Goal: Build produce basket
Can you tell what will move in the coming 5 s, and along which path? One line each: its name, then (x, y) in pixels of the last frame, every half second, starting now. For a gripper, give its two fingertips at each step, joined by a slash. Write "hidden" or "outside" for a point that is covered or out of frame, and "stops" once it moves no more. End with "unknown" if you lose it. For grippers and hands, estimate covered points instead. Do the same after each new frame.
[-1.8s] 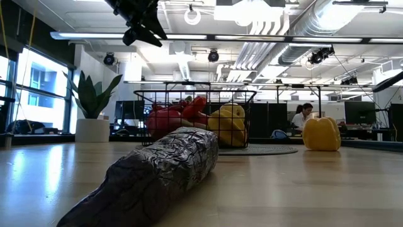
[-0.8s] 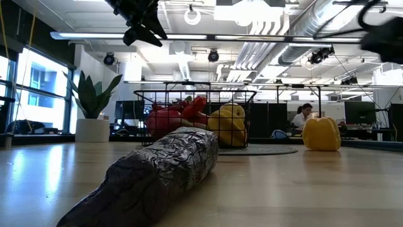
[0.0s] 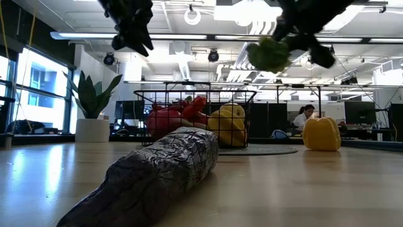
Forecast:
green grape bunch: (269, 55) (243, 39) (227, 31) (205, 50) (181, 75) (179, 85) (178, 91) (182, 97) (187, 102) stops
robot's left gripper: (148, 55)/(152, 50) (136, 60)/(140, 55) (134, 61)/(137, 56) (133, 62)/(136, 58) (133, 62)/(136, 58) (133, 62)/(136, 59) (133, 62)/(136, 59) (133, 62)/(136, 59) (134, 61)/(137, 56) (129, 57)/(128, 52) (125, 49)/(124, 42)
robot's right gripper: (260, 59)/(261, 60) (235, 37)/(235, 39) (225, 26)/(225, 27) (199, 45)/(200, 46) (175, 69)/(176, 70) (174, 80)/(175, 81) (172, 77)/(178, 87) (172, 66)/(181, 74) (183, 65)/(193, 72) (201, 55)/(214, 61) (230, 57)/(244, 59)

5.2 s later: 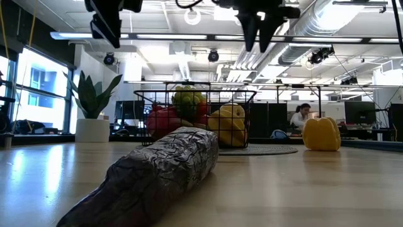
robot's left gripper: (119, 47)/(120, 39) (103, 46)/(109, 37) (105, 37)/(116, 28) (117, 15)/(129, 0) (149, 8)/outside (152, 39)/(167, 21) (83, 44)/(94, 31) (46, 40)/(55, 28) (31, 49)/(40, 44) (30, 51)/(38, 48) (31, 52)/(39, 48)
robot's right gripper: (248, 52)/(260, 53) (262, 30)/(271, 31) (268, 22)/(275, 24) (267, 22)/(276, 25) (268, 22)/(277, 26) (271, 18)/(279, 24) outside outside outside (233, 41)/(183, 36) (222, 127)/(172, 115)

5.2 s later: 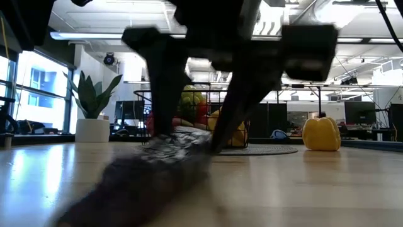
dark purple wrinkled sweet potato: (145, 177) (132, 173) (145, 148) (158, 111) (171, 64) (185, 56) (198, 75) (212, 93) (217, 103) (216, 108) (214, 112)
robot's left gripper: (31, 52)/(39, 48) (37, 53)/(43, 49) (61, 49)/(65, 47) (81, 39)/(85, 35) (86, 38)/(89, 34) (88, 37)/(92, 34) (108, 39)/(114, 35) (118, 45)/(125, 42) (120, 48)/(127, 46) stops
robot's right gripper: (215, 148)/(168, 134) (218, 160)/(189, 153) (218, 155)/(204, 151) (196, 115)/(192, 114) (183, 67)/(184, 69) (202, 48)/(204, 50) (220, 66)/(222, 67) (223, 91)/(224, 92) (227, 108)/(228, 108) (232, 107)/(234, 106) (226, 86)/(231, 90)

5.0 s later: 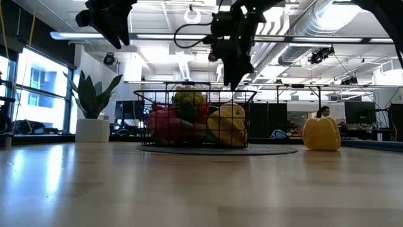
robot's right gripper: (226, 86)/(231, 90) (236, 69)/(244, 76) (251, 61)/(257, 65) (280, 59)/(286, 60) (324, 52)/(335, 56) (370, 54)/(384, 60) outside outside outside outside outside

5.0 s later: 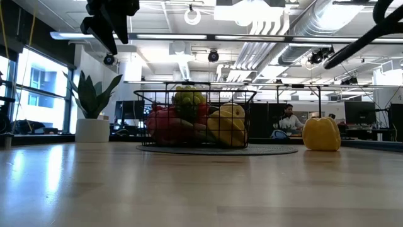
reddish-brown elongated vegetable: hidden hidden (366, 98) (324, 84) (254, 61) (213, 51) (217, 62) (221, 72) (223, 88) (224, 91) hidden
robot's left gripper: (116, 54)/(126, 45) (116, 54)/(125, 44) (118, 54)/(124, 45) (122, 53)/(126, 44) (123, 52)/(126, 44) (122, 53)/(129, 43) (122, 53)/(132, 42) (120, 53)/(133, 42) (121, 51)/(132, 39) (131, 45)/(140, 28) (128, 23)/(135, 2)
robot's right gripper: outside outside outside (277, 79)/(287, 87) (205, 48)/(210, 56) (202, 45)/(206, 52) (213, 59)/(215, 61) (219, 73)/(220, 73) (221, 94)/(223, 93) (220, 94)/(224, 93) (213, 79)/(220, 80)

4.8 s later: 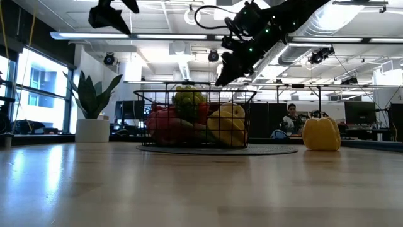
robot's left gripper: (130, 35)/(138, 16) (120, 6)/outside (110, 6)/outside (98, 21)/outside (100, 40)/(89, 16) (104, 63)/(93, 45) stops
robot's right gripper: (216, 86)/(221, 86) (216, 75)/(222, 77) (214, 52)/(222, 57) (211, 45)/(222, 54) (232, 52)/(246, 60) (246, 56)/(262, 63) (284, 66)/(297, 66) (309, 74)/(318, 72) (307, 79)/(318, 82) (309, 102)/(321, 104) (309, 119)/(324, 120)

